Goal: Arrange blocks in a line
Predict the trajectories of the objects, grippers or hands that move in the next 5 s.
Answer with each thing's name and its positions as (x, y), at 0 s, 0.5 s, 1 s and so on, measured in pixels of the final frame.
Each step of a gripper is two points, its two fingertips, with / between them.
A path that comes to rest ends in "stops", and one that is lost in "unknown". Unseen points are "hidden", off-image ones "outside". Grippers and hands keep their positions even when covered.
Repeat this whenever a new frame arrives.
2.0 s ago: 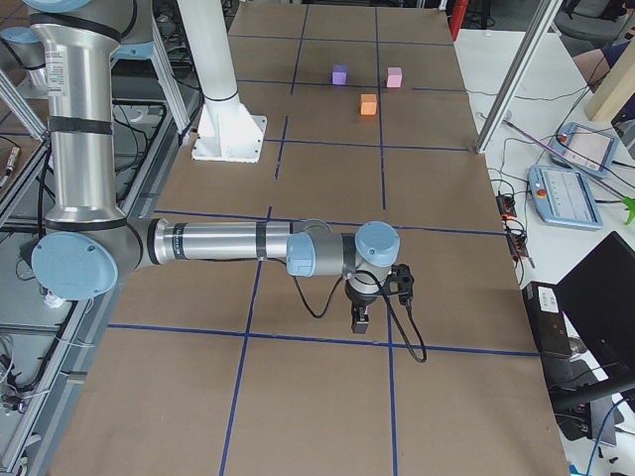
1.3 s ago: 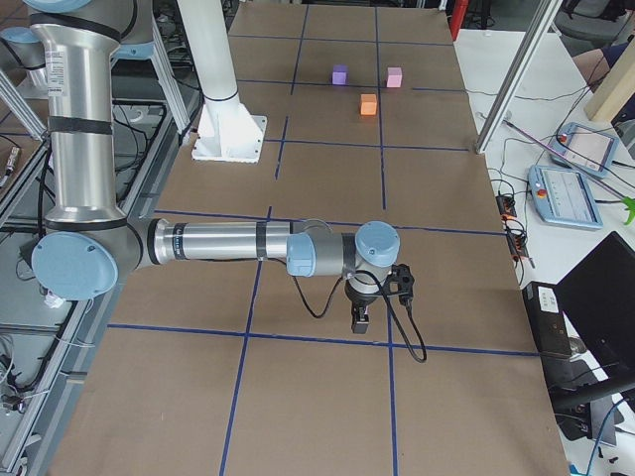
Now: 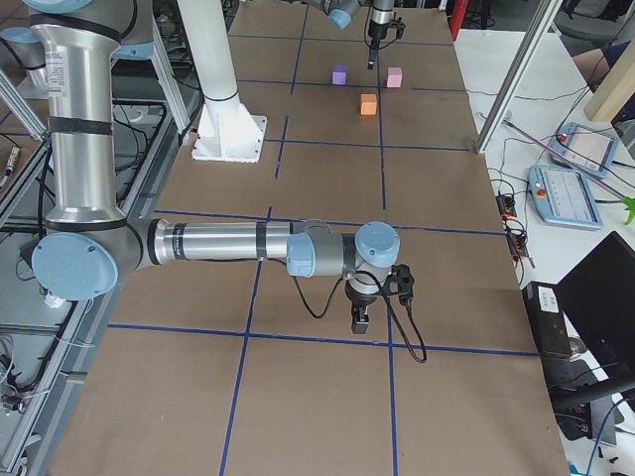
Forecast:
orange block: (368, 104) (368, 104) (368, 104) (368, 104) (368, 104) (371, 102) (374, 97) (378, 63) (374, 67) (371, 71) (368, 74)
right gripper: (370, 69)/(371, 59) (370, 81)/(371, 71) (371, 93)/(372, 83) (371, 102)/(372, 92) (371, 107)/(372, 97) (371, 106)/(372, 98) (372, 101)/(372, 94) (375, 68)/(376, 61) (371, 72)/(373, 65) (368, 76)/(370, 69) (365, 79)/(367, 72)

